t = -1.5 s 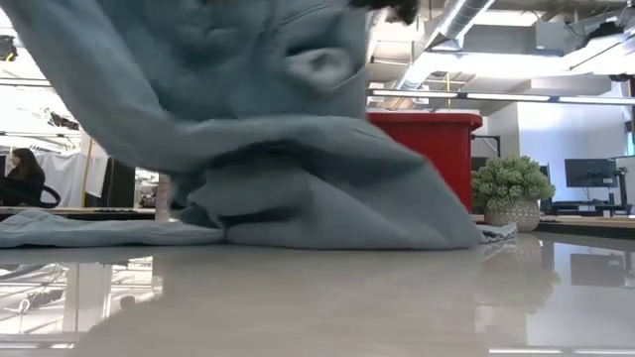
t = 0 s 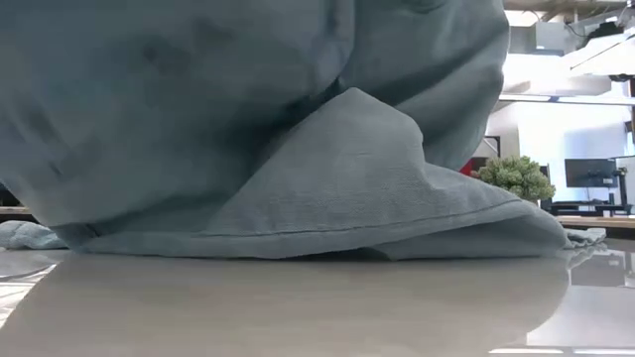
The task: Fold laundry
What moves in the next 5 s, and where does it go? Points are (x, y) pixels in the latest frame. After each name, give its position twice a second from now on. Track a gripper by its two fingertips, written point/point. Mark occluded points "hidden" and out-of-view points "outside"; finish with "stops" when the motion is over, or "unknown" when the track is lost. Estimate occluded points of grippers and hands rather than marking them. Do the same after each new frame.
light blue jeans: (263, 124) (295, 146) (326, 169) (332, 174) (333, 174) (330, 172) (310, 165) (303, 163) (303, 165) (303, 171) (303, 181)
robot's left gripper: outside outside outside outside outside outside outside (280, 17)/(280, 17) (277, 16)/(277, 16) (276, 14)/(276, 14) outside
robot's right gripper: outside outside outside outside outside outside outside outside outside/(189, 14) (212, 82)/(229, 101) (186, 204)/(216, 190)

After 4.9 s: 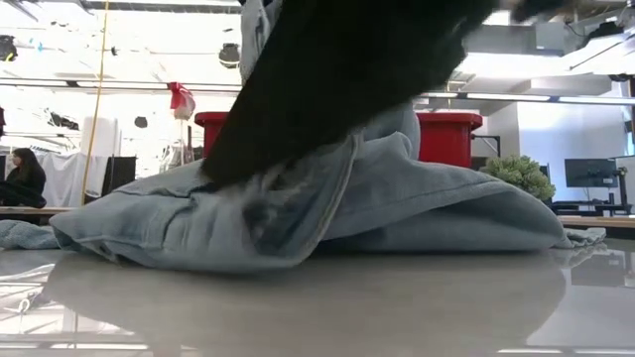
light blue jeans: (303, 180) (303, 181) (303, 181) (306, 174) (329, 144) (338, 133) (332, 142) (330, 165) (331, 198) (337, 198) (339, 197)
robot's left gripper: (276, 3)/(276, 3) (270, 36)/(270, 36) (269, 35)/(269, 35) (279, 16)/(279, 16) outside outside outside outside stops
robot's right gripper: (190, 175)/(218, 167) (165, 352)/(212, 302) (199, 324)/(231, 306) (320, 124)/(321, 124) outside outside outside outside outside outside (545, 217)/(461, 153)

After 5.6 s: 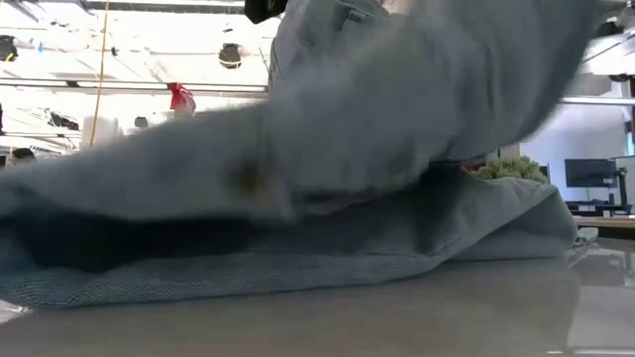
light blue jeans: (322, 169) (325, 155) (327, 142) (327, 137) (325, 138) (328, 138) (330, 138) (331, 140) (328, 142) stops
robot's right gripper: (419, 12)/(416, 12) outside outside outside outside outside outside outside outside outside outside

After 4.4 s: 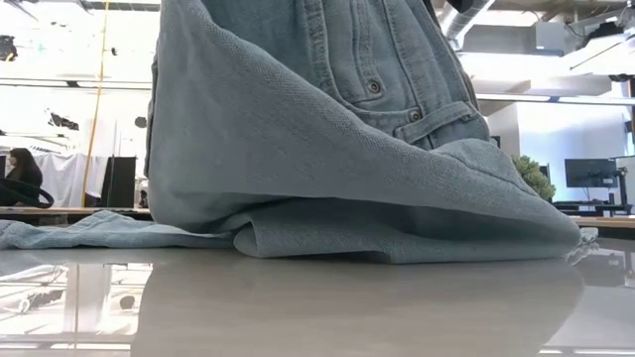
light blue jeans: (328, 142) (325, 141) (322, 140) (328, 141) (337, 139) (343, 138) (348, 137) (353, 137) (349, 137) (365, 142) (402, 149)
robot's left gripper: outside outside outside outside outside outside outside (408, 20)/outside (421, 78)/(409, 60) (386, 63)/(386, 63) (347, 15)/(338, 8)
robot's right gripper: outside outside outside/(385, 4) outside/(397, 17) outside/(399, 9) outside outside outside outside (459, 11)/(458, 13) outside

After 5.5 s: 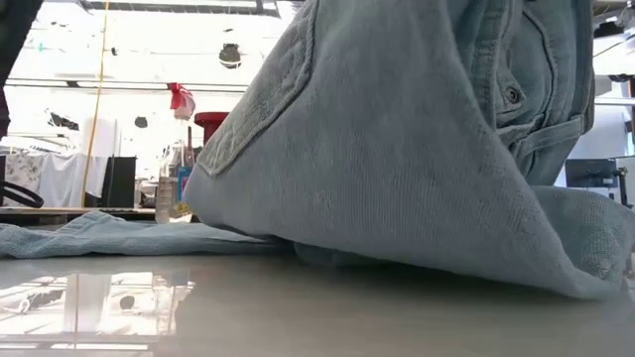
light blue jeans: (404, 149) (399, 153) (376, 146) (352, 136) (342, 139) (347, 178) (347, 185) (347, 185) (347, 184) (345, 176) (340, 156)
robot's left gripper: (407, 30)/(405, 11) (411, 93)/(401, 79) (342, 73)/(341, 72) outside outside outside outside (331, 20)/outside (341, 53)/(341, 0) outside outside
robot's right gripper: outside outside/(486, 1) (451, 14)/(450, 17) outside outside outside outside outside outside outside outside

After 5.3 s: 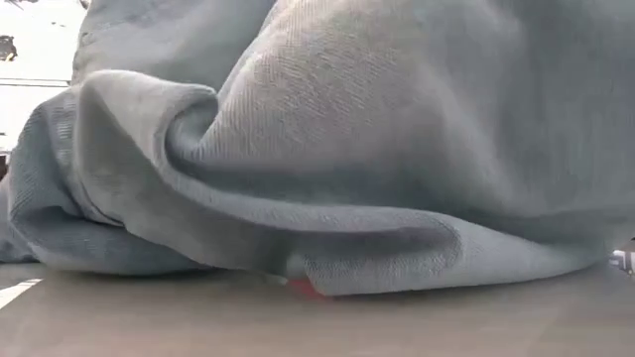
light blue jeans: (337, 144) (341, 146) (350, 149) (357, 152) (357, 153) (358, 147) (357, 122) (332, 114) (336, 111) (348, 109) (362, 109)
robot's left gripper: outside outside outside (320, 32)/outside (326, 24)/(330, 14) (319, 1)/outside outside outside outside outside outside
robot's right gripper: (324, 8)/(325, 11) (319, 10)/(321, 12) (321, 23)/(322, 25) (323, 15)/(324, 18) (330, 19)/(332, 24) outside outside outside outside outside outside

